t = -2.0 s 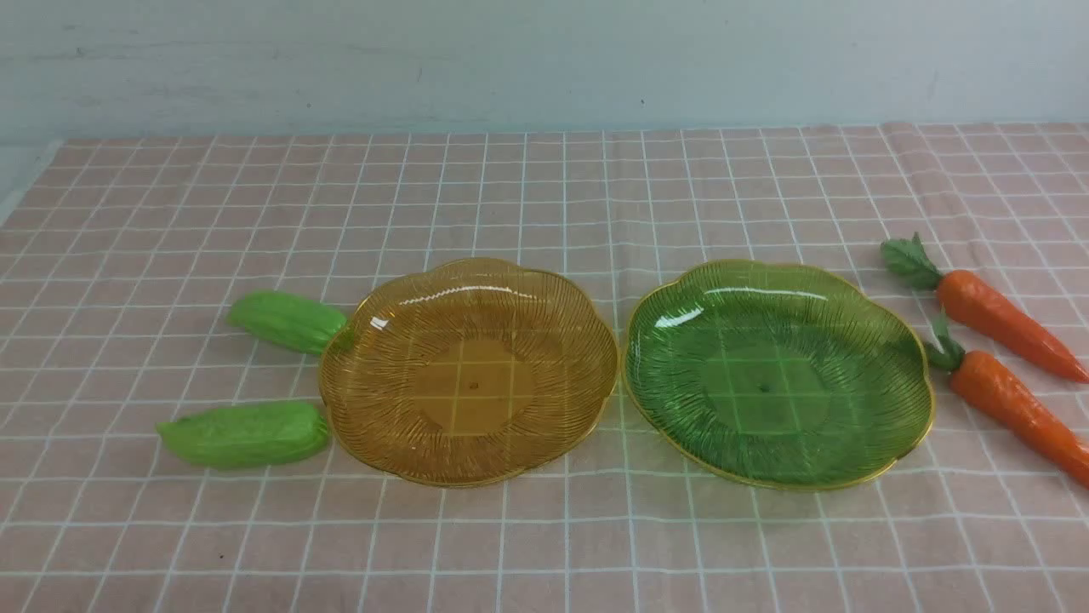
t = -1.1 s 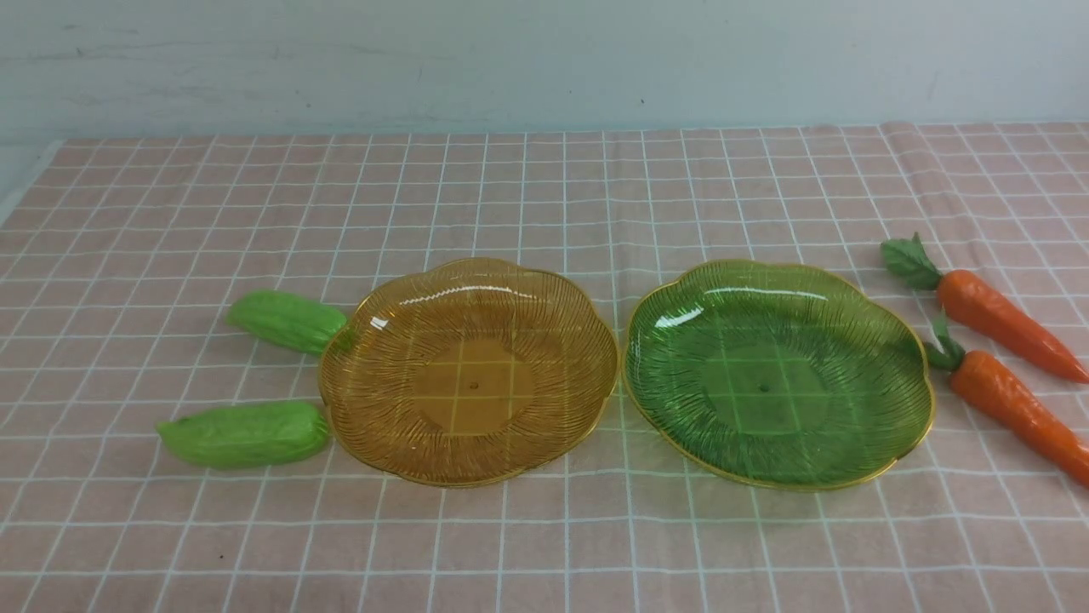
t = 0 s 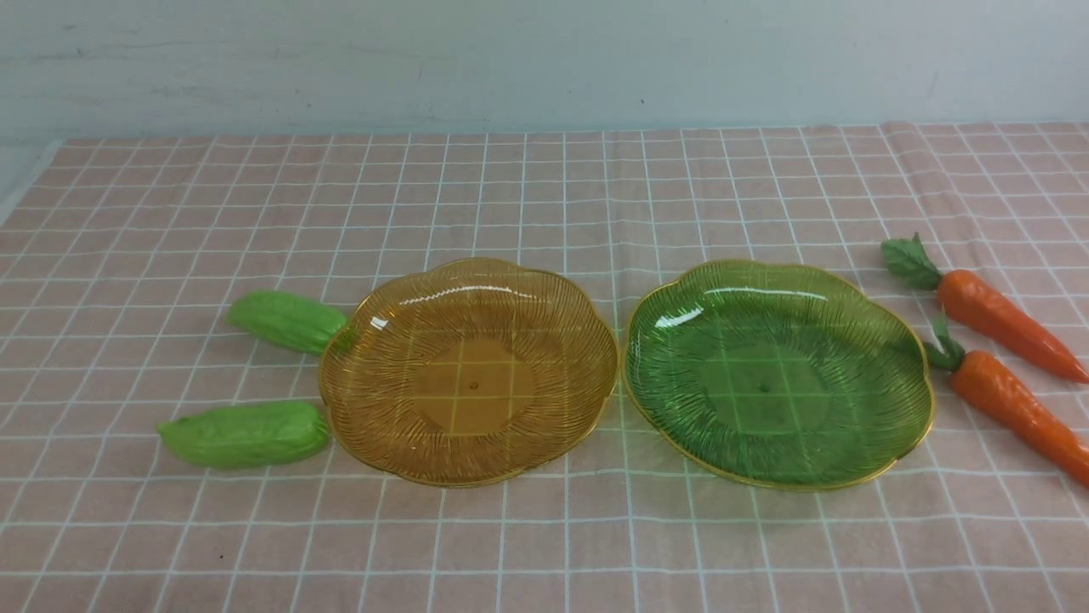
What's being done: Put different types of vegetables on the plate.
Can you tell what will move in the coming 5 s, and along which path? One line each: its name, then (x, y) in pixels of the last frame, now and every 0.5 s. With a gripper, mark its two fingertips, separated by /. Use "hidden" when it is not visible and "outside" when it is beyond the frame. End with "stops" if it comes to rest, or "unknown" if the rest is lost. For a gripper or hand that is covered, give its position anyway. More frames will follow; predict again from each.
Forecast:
orange carrot: (1016, 405) (1016, 405) (1016, 405) (1016, 405) (1014, 393) (1006, 330) (901, 294) (782, 361) (766, 387) (776, 380) (776, 380)
orange carrot: (987, 312) (987, 312) (987, 312) (987, 312) (987, 312) (987, 312) (987, 312) (987, 312) (990, 311) (984, 300) (917, 251)
robot's right gripper: outside outside outside (1065, 456)/(1078, 456) (1007, 423)/(1076, 413) (1004, 445)/(1048, 433) (878, 312)/(907, 311) (826, 319)/(879, 299) (984, 317)/(1008, 309) (960, 349)/(1016, 327) (910, 272)/(937, 272)

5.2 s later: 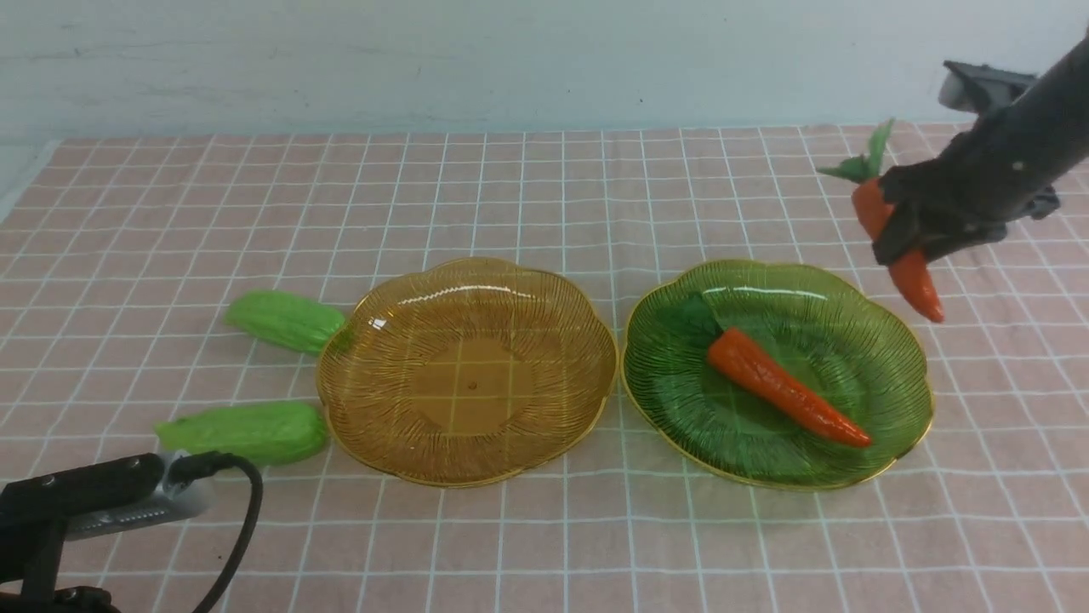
orange carrot: (890, 232) (816, 319) (805, 352) stops
green gourd: (245, 434) (245, 434) (245, 434) (243, 434) (240, 434) (182, 417) (425, 349) (421, 357) (416, 365) (410, 370) (409, 373)
green gourd: (291, 322) (291, 322) (291, 322) (291, 322) (291, 322) (288, 322) (288, 322) (288, 322) (288, 322) (333, 299) (403, 304)
robot's left gripper: outside (101, 586)/(177, 573) (162, 413)/(221, 449) (246, 413)/(268, 469) (218, 438)/(239, 471) (366, 347)/(404, 349) (400, 321)/(472, 291) (261, 333)/(306, 280) (279, 347)/(311, 300) (304, 262)/(337, 243) (475, 318)/(518, 307)
robot's right gripper: (833, 287)/(858, 286) (791, 333)/(863, 321) (804, 240)/(876, 237) (791, 239)/(860, 238) (787, 239)/(856, 238) (779, 237)/(848, 238) (780, 238)/(848, 239) (779, 238)/(848, 239) (779, 238)/(847, 239) (779, 238)/(846, 239) (820, 197)/(841, 197)

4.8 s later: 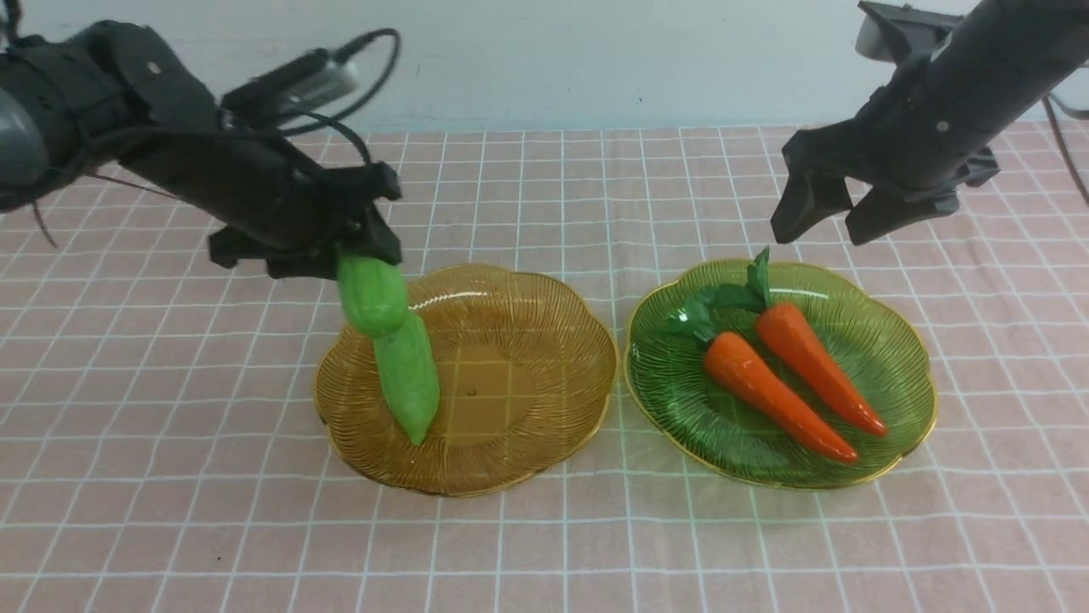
green gourd: (368, 283) (456, 336) (492, 358) stops
robot's left gripper: (427, 291)/(462, 278) (484, 327)/(534, 316) (484, 331)/(534, 320) (503, 321)/(505, 320) (435, 241)/(435, 241) (396, 246)/(396, 246) (284, 243)/(284, 243) (48, 481)/(48, 481) (81, 562)/(81, 562) (122, 600)/(122, 600) outside
robot's right gripper: (784, 235)/(833, 237) (970, 98)/(971, 98) outside outside outside outside outside stops

